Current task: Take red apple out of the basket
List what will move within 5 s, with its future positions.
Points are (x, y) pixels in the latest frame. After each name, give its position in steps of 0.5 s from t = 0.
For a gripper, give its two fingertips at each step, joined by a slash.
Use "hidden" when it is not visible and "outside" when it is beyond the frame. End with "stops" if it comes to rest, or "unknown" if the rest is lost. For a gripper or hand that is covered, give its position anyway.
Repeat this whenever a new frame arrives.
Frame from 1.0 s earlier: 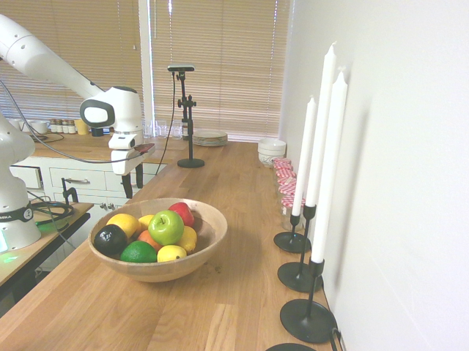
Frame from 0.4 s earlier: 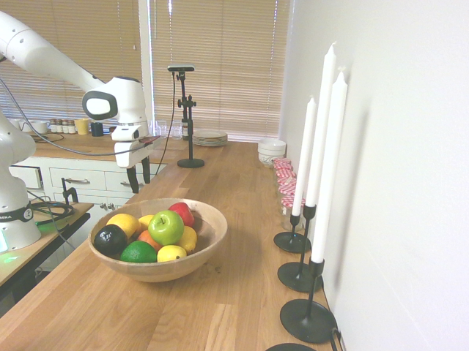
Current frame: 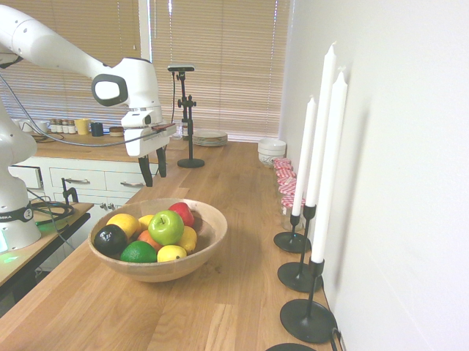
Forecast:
red apple: (180, 216) (180, 216) (181, 219) (182, 219) (182, 221) (184, 217) (189, 197) (202, 157) (189, 168) (184, 183) (180, 198)
robot gripper: (149, 186)/(163, 177) (149, 201)/(168, 190) (161, 216)/(179, 204) (174, 224)/(190, 212) (173, 229)/(190, 216) (175, 227)/(191, 214) (184, 207)/(197, 194) (200, 164)/(207, 154) (186, 174)/(193, 164) (181, 190)/(189, 179) (175, 206)/(184, 195)

